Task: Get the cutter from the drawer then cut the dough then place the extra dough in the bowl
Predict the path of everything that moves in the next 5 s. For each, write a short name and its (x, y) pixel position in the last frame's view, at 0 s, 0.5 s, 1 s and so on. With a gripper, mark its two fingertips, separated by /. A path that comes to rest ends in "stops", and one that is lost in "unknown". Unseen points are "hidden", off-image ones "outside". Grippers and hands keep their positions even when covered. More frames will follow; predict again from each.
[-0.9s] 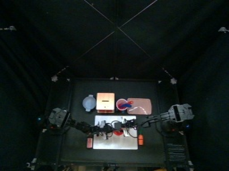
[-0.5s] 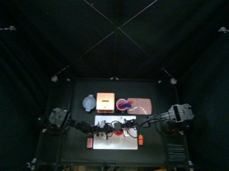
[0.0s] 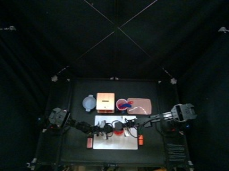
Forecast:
red dough ring: (119, 130) (119, 130) (119, 129) (118, 129) (118, 129) (118, 129) (118, 129) (118, 129) (118, 129) (116, 120) (108, 106)
round dough cutter: (119, 129) (127, 123) (131, 123) (132, 123) (132, 123) (132, 123) (132, 123) (132, 123) (132, 123) (132, 123) hidden
left gripper: (115, 130)/(115, 129) (115, 130)/(115, 129) (116, 129)/(116, 128) (116, 128)/(116, 127) (116, 129)/(116, 125) (116, 130)/(115, 124) (115, 129)/(115, 124) (115, 129)/(115, 125) (116, 127)/(116, 126) (116, 119)/(116, 118) (107, 104)/(107, 103)
right gripper: (120, 131)/(118, 127) (127, 124)/(126, 120) (129, 124)/(129, 120) (130, 125)/(130, 120) (130, 125)/(130, 120) (130, 125)/(130, 120) (130, 125)/(130, 120) (130, 125)/(130, 120) (130, 125)/(130, 120) (129, 124)/(129, 120) (126, 123)/(127, 117)

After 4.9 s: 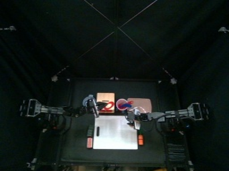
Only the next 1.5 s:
red dough ring: (109, 106) (102, 105) (94, 104) (89, 103)
left gripper: (108, 104)/(108, 103) (102, 104)/(101, 102) (96, 103)/(95, 102) (91, 103)/(90, 101)
right gripper: (127, 124)/(127, 117) (124, 123)/(124, 117) (122, 122)/(122, 116) (120, 122)/(120, 116)

